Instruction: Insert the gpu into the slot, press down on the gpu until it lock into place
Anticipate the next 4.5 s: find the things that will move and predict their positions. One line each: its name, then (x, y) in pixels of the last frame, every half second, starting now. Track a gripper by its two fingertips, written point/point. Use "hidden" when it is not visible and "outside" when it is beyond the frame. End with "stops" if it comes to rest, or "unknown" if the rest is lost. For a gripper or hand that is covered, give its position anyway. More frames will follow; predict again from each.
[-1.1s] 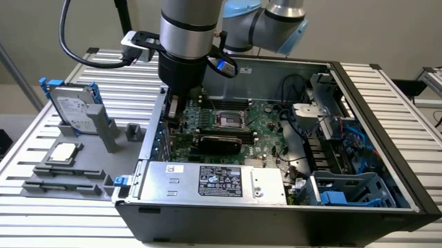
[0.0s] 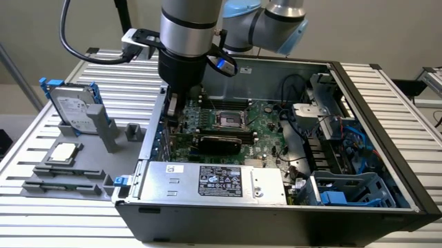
gripper: (174, 124)/(174, 124) (173, 123)/(173, 124) (172, 123)/(172, 123) (172, 124)/(172, 124) (172, 124)/(172, 124) (173, 123)/(173, 124) (178, 123)/(178, 123) (186, 123)/(186, 123) (195, 124)/(195, 124) (202, 124)/(202, 124)

